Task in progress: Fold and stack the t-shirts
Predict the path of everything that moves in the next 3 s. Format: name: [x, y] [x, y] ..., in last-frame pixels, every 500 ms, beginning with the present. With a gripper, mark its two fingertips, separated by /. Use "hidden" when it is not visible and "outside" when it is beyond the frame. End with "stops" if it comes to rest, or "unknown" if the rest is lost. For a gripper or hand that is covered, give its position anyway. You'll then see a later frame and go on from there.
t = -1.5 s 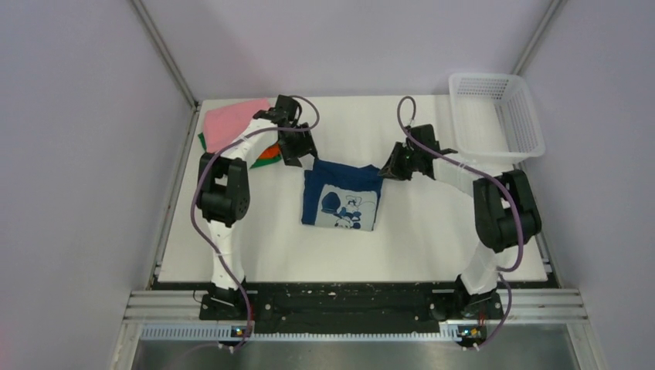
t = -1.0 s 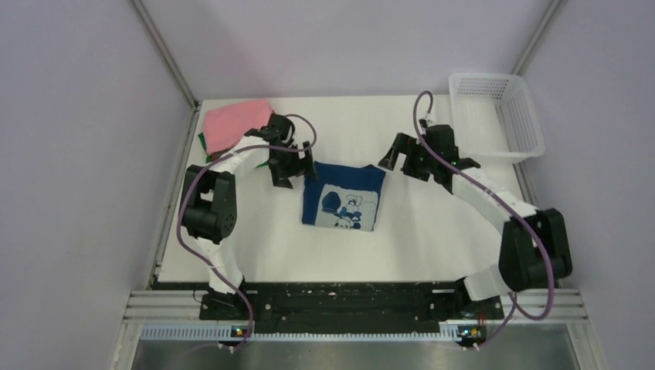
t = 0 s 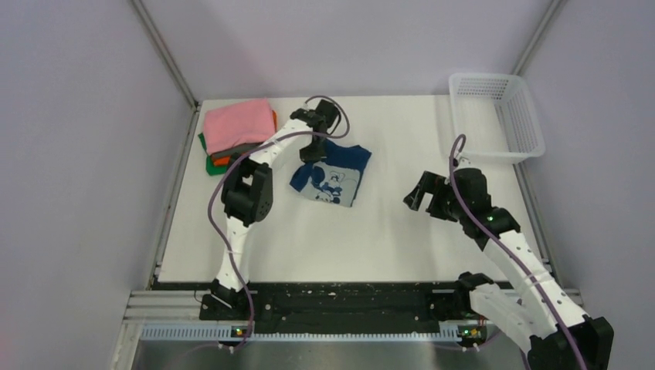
blue printed t-shirt: [332, 174] [297, 140] [272, 103] [255, 98] [243, 111] [237, 116] [234, 117]
robot's left gripper: [307, 162]/[308, 162] [273, 120]/[274, 120] [250, 83]/[251, 83] [235, 86]/[236, 86] [214, 107]/[221, 106] [207, 110]/[234, 103] [231, 131]/[258, 121]

